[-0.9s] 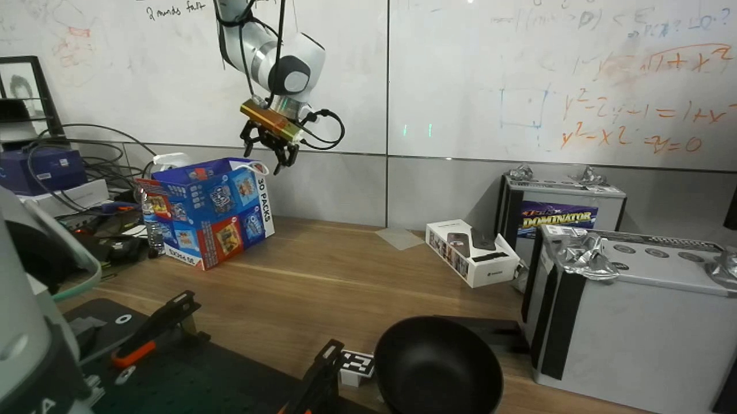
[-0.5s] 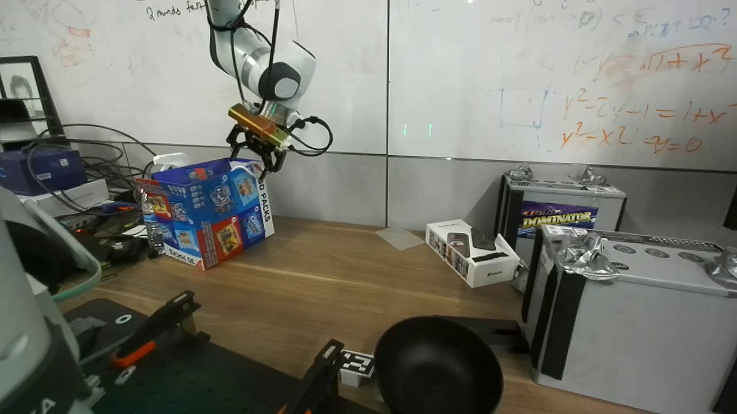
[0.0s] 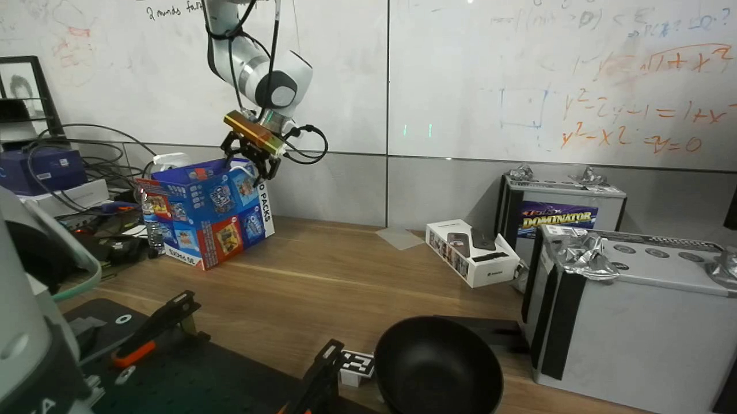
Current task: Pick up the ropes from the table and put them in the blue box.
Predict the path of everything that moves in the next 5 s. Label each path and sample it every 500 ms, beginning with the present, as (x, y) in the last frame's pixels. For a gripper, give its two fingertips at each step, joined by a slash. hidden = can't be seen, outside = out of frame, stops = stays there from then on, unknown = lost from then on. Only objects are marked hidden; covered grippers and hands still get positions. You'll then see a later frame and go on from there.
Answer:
gripper: (254, 187)/(227, 170) (255, 177)/(228, 159) (250, 169)/(224, 149) (241, 163)/(214, 143) (239, 158)/(212, 139) (239, 150)/(212, 130) (263, 142)/(228, 127) (305, 109)/(260, 100) (340, 82)/(284, 79) (353, 33)/(284, 37) outside

